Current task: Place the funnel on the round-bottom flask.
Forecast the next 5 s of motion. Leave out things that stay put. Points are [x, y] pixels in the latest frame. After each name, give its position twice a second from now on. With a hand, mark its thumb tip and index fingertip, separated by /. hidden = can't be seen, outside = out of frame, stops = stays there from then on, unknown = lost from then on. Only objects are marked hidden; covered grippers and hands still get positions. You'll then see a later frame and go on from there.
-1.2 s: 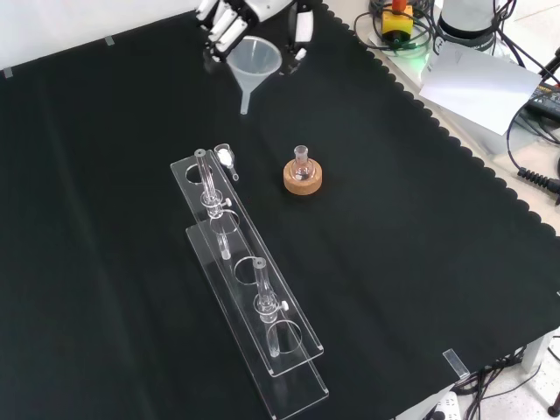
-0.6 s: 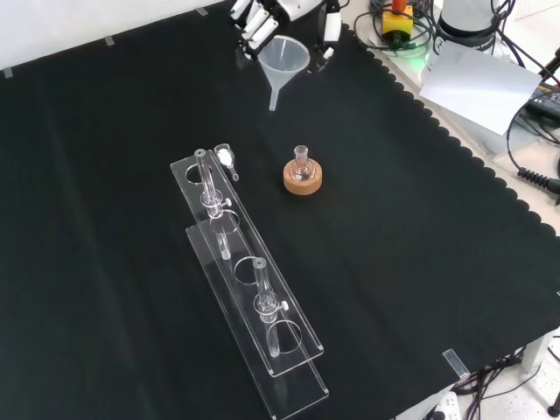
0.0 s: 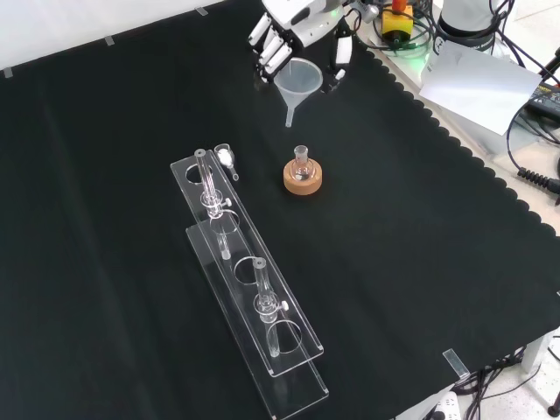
translucent plastic funnel: [297, 85] [300, 92] [302, 100] [304, 108] [303, 113] [302, 118] [302, 123] [300, 124] stops
white five-fingered robot hand: [326, 88]/[262, 85] [328, 95]/[265, 94] [330, 102]/[268, 104] [332, 109]/[271, 114] [331, 114]/[270, 118] [329, 119]/[269, 122] [329, 124]/[267, 128] [327, 125]/[266, 130] stops

